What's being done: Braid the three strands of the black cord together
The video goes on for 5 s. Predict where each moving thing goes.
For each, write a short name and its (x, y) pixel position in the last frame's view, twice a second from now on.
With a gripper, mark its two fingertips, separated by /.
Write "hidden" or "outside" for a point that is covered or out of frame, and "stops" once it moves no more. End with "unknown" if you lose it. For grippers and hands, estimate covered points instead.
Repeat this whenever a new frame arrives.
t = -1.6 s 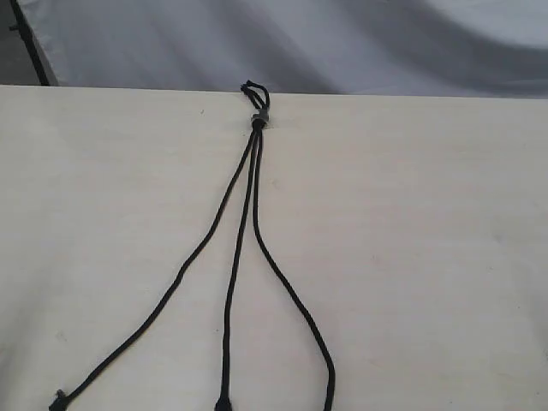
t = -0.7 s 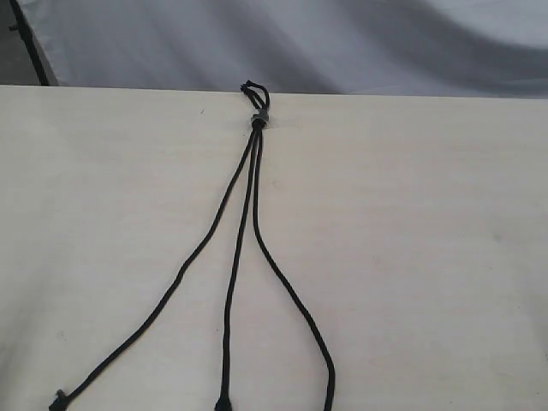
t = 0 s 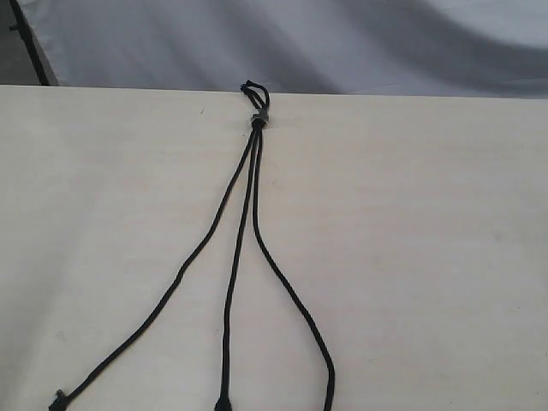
black three-strand cord: (233, 265) (233, 265) (233, 265) (235, 263) (239, 260) (242, 257) (259, 243) (265, 253) stops
robot's left gripper: outside outside outside outside outside outside outside outside outside outside/(5, 227) (231, 267)/(266, 284)
robot's right gripper: outside (434, 179)/(434, 179) (232, 279)/(232, 279) (195, 323)/(231, 298) (212, 354)/(245, 333) (241, 269)/(243, 268) (393, 184)/(396, 183) (421, 249)/(423, 248) (418, 259)/(424, 257) (399, 175)/(441, 164) (407, 98)/(453, 86)

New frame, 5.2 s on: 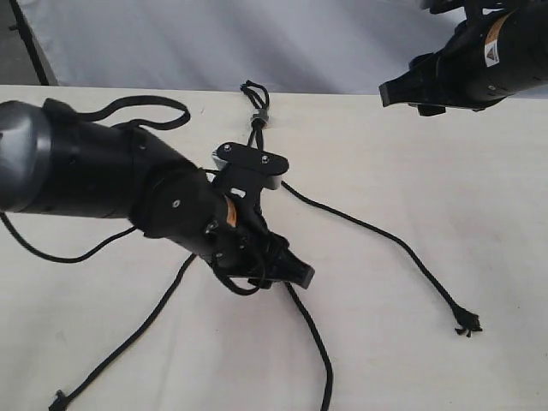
black three-strand cord: (265, 255) (265, 255) (265, 255) (265, 255) (264, 255) (244, 255) (215, 250) (199, 251) (191, 256) stops
robot's left gripper: (249, 262)/(284, 278) (267, 258)/(302, 272) (262, 274)/(296, 288) (264, 270)/(298, 283) (267, 269)/(301, 280) (275, 279)/(277, 280) (158, 209)/(160, 210) (132, 248)/(134, 249) (139, 251)/(141, 252) (137, 251)/(143, 253) (65, 144)/(91, 151)
robot's right gripper: (407, 98)/(453, 86) (406, 100)/(452, 88) (404, 97)/(450, 85) (404, 97)/(450, 85) (403, 96)/(449, 84) (401, 93)/(447, 82) (402, 96)/(447, 85) (398, 92)/(443, 81) (398, 92)/(443, 81) (395, 94)/(440, 85) (311, 153)/(355, 144)

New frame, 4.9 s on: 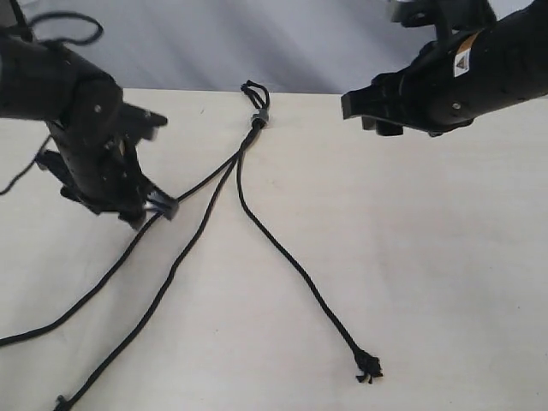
black three-strand cord: (191, 256) (191, 256) (192, 257) (210, 250) (240, 244) (257, 247) (250, 253) (247, 248) (258, 246) (281, 242) (281, 242)
robot's left gripper: (102, 204)/(139, 219) (8, 120)/(9, 120) (8, 120)/(9, 120) (9, 119)/(9, 119) (10, 118)/(10, 118) (10, 117)/(11, 117) (15, 115)/(16, 115) (16, 115)/(16, 115) (16, 115)/(17, 115) (16, 119)/(16, 119) (284, 201)/(294, 206)
robot's right gripper: (358, 123)/(403, 118) (144, 266)/(186, 245) (140, 287)/(180, 269) (176, 286)/(178, 284) (289, 152)/(291, 151) (357, 236)/(358, 235) (298, 295)/(300, 293) (359, 164)/(361, 163) (394, 190)/(396, 189) (390, 191)/(440, 163) outside

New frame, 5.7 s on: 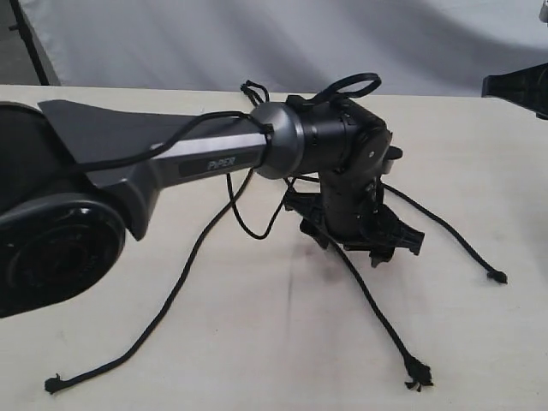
black three-strand cord: (281, 242) (260, 243) (245, 229) (250, 236) (255, 243) (259, 250) (257, 251) (254, 251) (252, 252) (252, 252) (257, 250)
robot's left gripper: (334, 243)/(383, 259) (332, 273)/(335, 274) (277, 187)/(279, 189) (160, 231)/(161, 232) (260, 280)/(262, 282) (172, 224)/(174, 225) (150, 218)/(190, 240) (105, 165)/(107, 166) (80, 155)/(82, 156) (84, 158)/(86, 159) (85, 159)/(87, 159)
robot's right gripper: (535, 103)/(535, 103) (526, 103)/(526, 103) (526, 102)/(526, 102) (522, 98)/(522, 98) (521, 97)/(521, 97) (518, 99)/(518, 99) (517, 101)/(517, 101) (329, 134)/(329, 134) (264, 221)/(264, 221) (230, 328)/(270, 303) (255, 310)/(257, 309)

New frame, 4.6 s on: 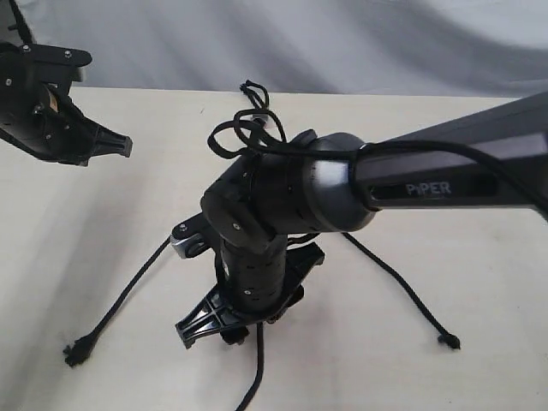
black three-strand cord: (252, 252) (259, 249) (270, 232) (264, 241) (227, 251) (236, 247) (241, 248) (241, 248) (241, 248) (231, 247) (215, 244)
robot's left gripper: (84, 159)/(86, 159) (85, 159)/(87, 159) (84, 159)/(86, 160) (85, 160)/(87, 160) (85, 160)/(87, 160) (86, 158)/(88, 158) (86, 158)/(88, 158) (125, 176)/(127, 177) (233, 284)/(251, 296) (262, 301)/(263, 303) (175, 236)/(176, 237)
robot's right gripper: (236, 338)/(273, 314) (260, 279)/(261, 278) (339, 202)/(340, 201) (326, 264)/(326, 263) (250, 241)/(251, 241) (334, 217)/(335, 217) (332, 238)/(345, 234) (321, 192)/(364, 175) (400, 175)/(448, 163) (407, 162)/(455, 153) (405, 161)/(454, 153)

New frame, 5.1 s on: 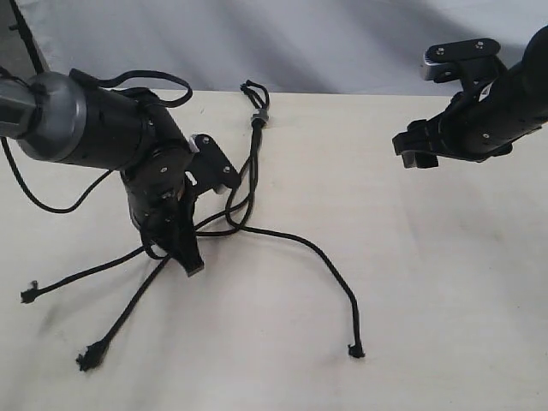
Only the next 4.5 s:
black three-strand cord: (212, 244) (222, 255) (240, 262) (233, 263) (232, 262) (232, 262) (233, 262) (240, 258) (247, 254) (237, 264)
robot's left gripper: (170, 236)/(171, 237) (204, 292)/(205, 293) (212, 263)/(213, 264) (178, 261)/(188, 269) (153, 204)/(200, 232) (34, 143)/(94, 153) stops
robot's right gripper: (405, 161)/(454, 153) (404, 159)/(453, 151) (404, 158)/(452, 151) (403, 157)/(452, 151) (373, 162)/(422, 154) (213, 297)/(259, 260) (202, 368)/(246, 326) (228, 347)/(229, 345) (320, 249)/(321, 247) (254, 360)/(255, 357)

